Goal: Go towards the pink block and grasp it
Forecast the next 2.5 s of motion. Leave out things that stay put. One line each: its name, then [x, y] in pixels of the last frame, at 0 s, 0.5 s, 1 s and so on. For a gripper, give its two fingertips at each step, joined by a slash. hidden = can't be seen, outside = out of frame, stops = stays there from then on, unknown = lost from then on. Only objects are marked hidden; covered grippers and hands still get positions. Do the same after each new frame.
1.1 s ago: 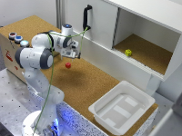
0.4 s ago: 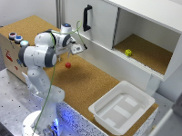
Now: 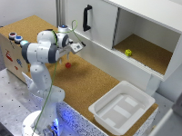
gripper: [70, 58]/[60, 58] [73, 59]/[64, 60] [75, 61]/[66, 61] [73, 61]/[65, 61] [71, 62]/[67, 62] [72, 60]/[68, 59]

